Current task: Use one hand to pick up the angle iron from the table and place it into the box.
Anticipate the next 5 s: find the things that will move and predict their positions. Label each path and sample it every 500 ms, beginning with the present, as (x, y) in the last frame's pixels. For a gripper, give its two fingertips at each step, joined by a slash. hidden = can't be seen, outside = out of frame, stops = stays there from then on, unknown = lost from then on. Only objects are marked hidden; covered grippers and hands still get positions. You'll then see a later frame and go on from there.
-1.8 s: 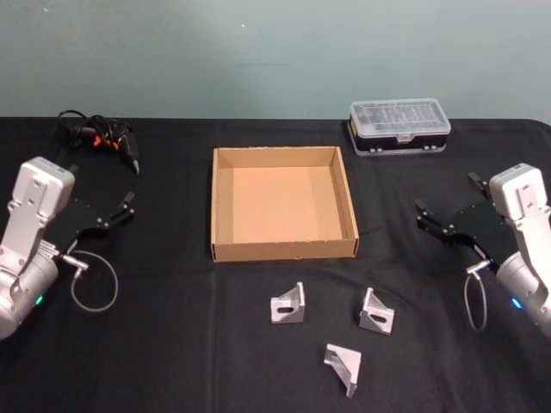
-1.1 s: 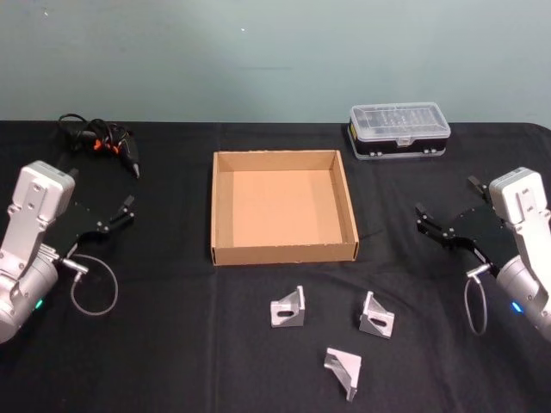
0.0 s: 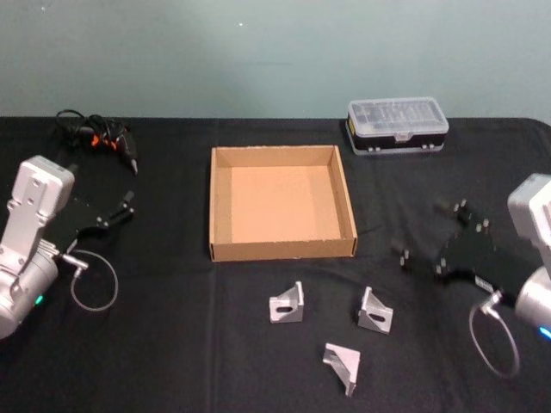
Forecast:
silver angle iron bracket: (375, 313) (375, 313) (375, 313) (375, 313) (375, 313) (375, 314) (372, 303) (348, 236) (324, 194) (313, 186) (311, 192)
robot's right gripper: (398, 242)/(440, 204) (374, 329)/(394, 275) (365, 335)/(383, 286) (357, 340)/(375, 292) (356, 338)/(373, 293) (359, 327)/(369, 303) (360, 318)/(368, 296) (337, 245)/(350, 225) (309, 198)/(324, 185) (301, 192)/(316, 182) (299, 196)/(314, 186)

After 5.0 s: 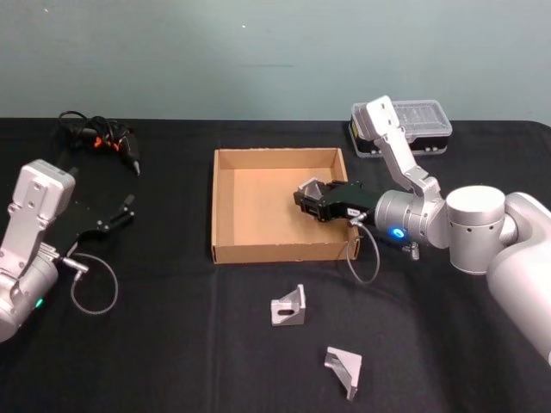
silver angle iron bracket: (343, 368) (343, 368) (343, 368) (343, 368) (343, 368) (343, 368) (343, 368) (343, 369) (343, 370) (342, 370) (338, 354)
robot's right gripper: (299, 196)/(314, 186) (292, 200)/(320, 182) (291, 198)/(325, 176) (291, 196)/(324, 172) (320, 255)/(350, 220) (339, 335)/(364, 289) (347, 391)/(366, 337) (348, 404)/(365, 348) (346, 405)/(362, 350) (349, 391)/(358, 361) (349, 389)/(357, 360)

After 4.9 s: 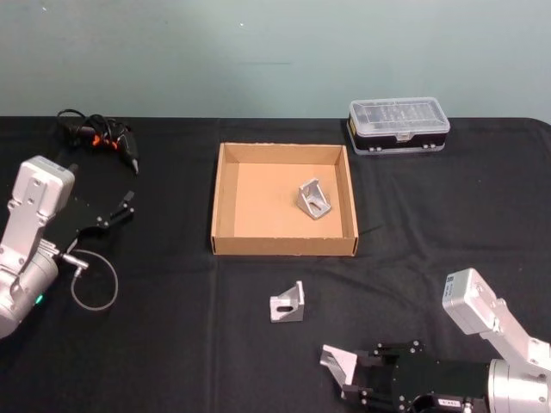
silver angle iron bracket: (339, 367) (332, 299) (319, 263) (305, 235) (291, 208) (291, 215) (293, 228) stops
robot's right gripper: (349, 390)/(358, 362) (344, 339)/(355, 312) (313, 226)/(327, 207) (289, 209)/(304, 193) (287, 212)/(301, 197) (283, 215)/(305, 192) (280, 219)/(309, 188) (283, 234)/(310, 198) (296, 305)/(309, 252) (300, 327)/(306, 272) (291, 328)/(297, 276)

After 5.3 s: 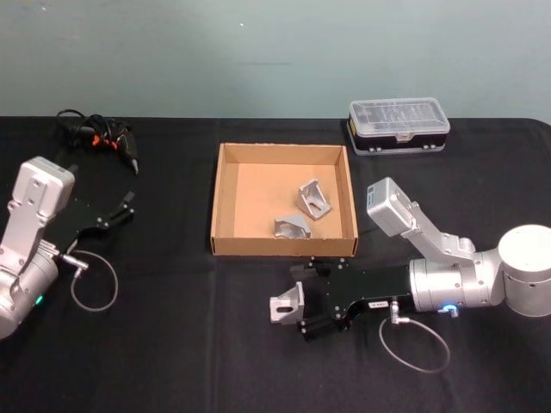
silver angle iron bracket: (288, 305) (288, 305) (288, 305) (288, 305) (288, 305) (286, 294) (280, 240) (285, 178) (277, 176) (277, 191) (277, 195)
robot's right gripper: (287, 325)/(295, 274) (288, 325)/(297, 275) (286, 325)/(296, 277) (285, 320)/(293, 278) (287, 311)/(291, 287) (284, 307)/(289, 283) (278, 238)/(287, 216) (281, 174)/(295, 161) (269, 169)/(284, 157) (266, 171)/(286, 155) (261, 177)/(292, 151)

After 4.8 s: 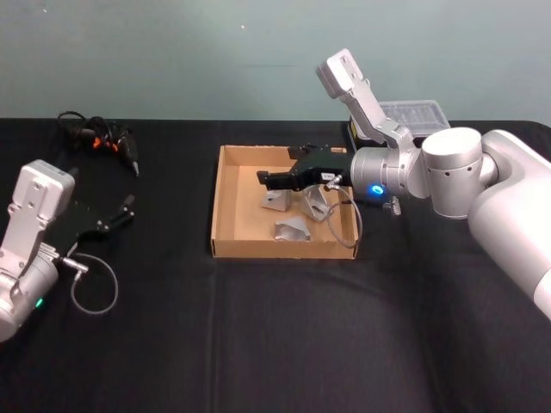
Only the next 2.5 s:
robot's right gripper: (262, 175)/(290, 152) (261, 177)/(292, 151) (268, 180)/(301, 152) (293, 164)/(334, 139) (307, 166)/(352, 145) (312, 171)/(358, 152)

